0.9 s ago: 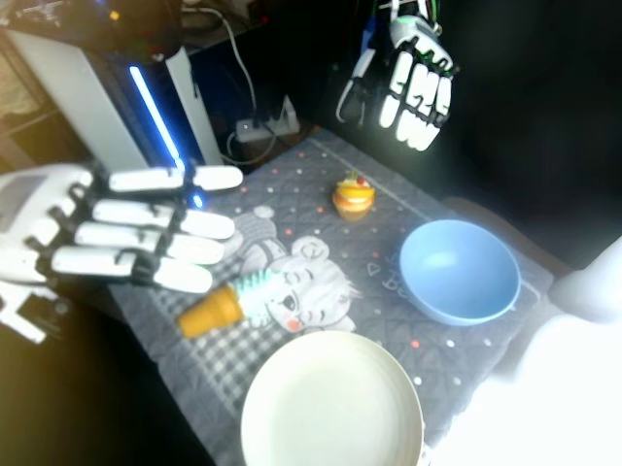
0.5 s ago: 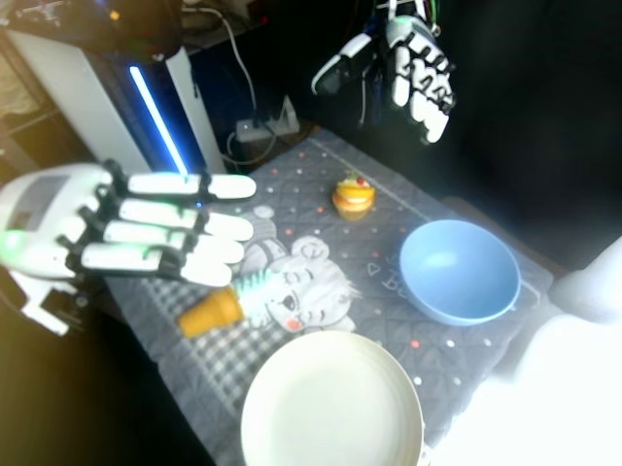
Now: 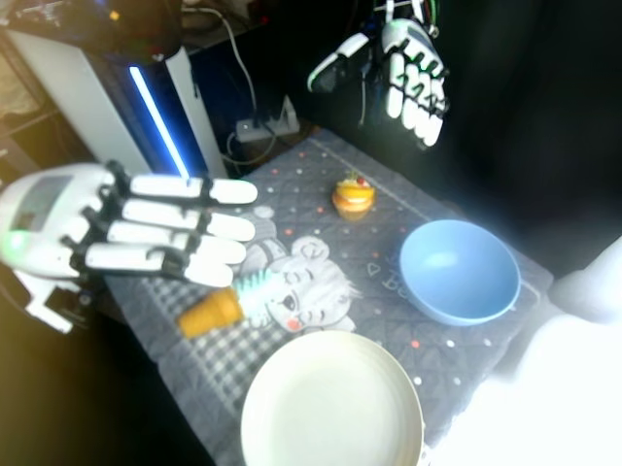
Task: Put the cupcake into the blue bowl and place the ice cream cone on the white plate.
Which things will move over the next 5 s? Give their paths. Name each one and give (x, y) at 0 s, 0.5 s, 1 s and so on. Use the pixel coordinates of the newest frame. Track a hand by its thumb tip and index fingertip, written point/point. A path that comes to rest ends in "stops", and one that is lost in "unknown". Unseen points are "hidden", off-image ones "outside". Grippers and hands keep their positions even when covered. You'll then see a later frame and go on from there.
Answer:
orange toy cupcake: (354, 197) (354, 197) (354, 197) (354, 197) (352, 196) (350, 189) (355, 183) (360, 177) (372, 177) (410, 199) (448, 220)
toy ice cream cone: (233, 303) (233, 303) (233, 303) (233, 303) (231, 303) (224, 301) (221, 295) (217, 290) (223, 292) (265, 326) (306, 360)
left robot hand: (205, 211)/(257, 192) (220, 239)/(278, 245) (209, 247)/(282, 270) (204, 253)/(285, 295) (208, 262)/(266, 315) (213, 280)/(256, 316) (207, 274)/(245, 308) (200, 267)/(234, 300) (202, 268)/(235, 303) (242, 299)/(284, 345) (281, 329)/(332, 388)
right robot hand: (311, 89)/(393, 116) (308, 122)/(363, 180) (314, 141)/(359, 205) (317, 151)/(356, 219) (319, 157)/(354, 223) (334, 171)/(346, 217) (338, 168)/(351, 207) (342, 164)/(356, 197) (352, 166)/(369, 194) (384, 189)/(411, 218) (417, 212)/(452, 241)

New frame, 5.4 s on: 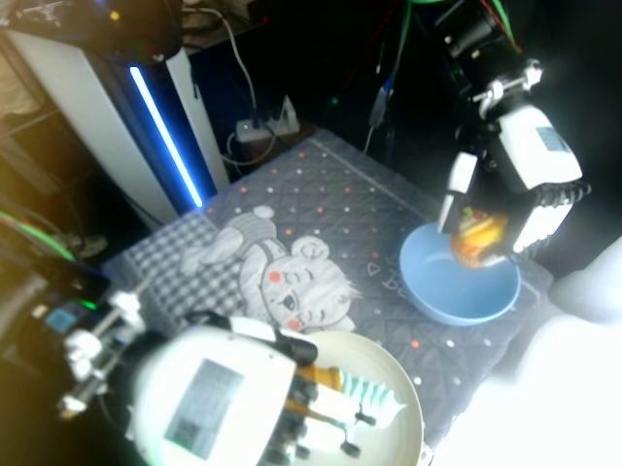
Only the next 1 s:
orange toy cupcake: (478, 238) (478, 242) (454, 263)
toy ice cream cone: (339, 387) (336, 393) (330, 396)
left robot hand: (313, 353)/(371, 422) (313, 358)/(369, 430) (320, 330)/(404, 412)
right robot hand: (443, 230)/(486, 260) (439, 236)/(486, 267) (424, 237)/(503, 289)

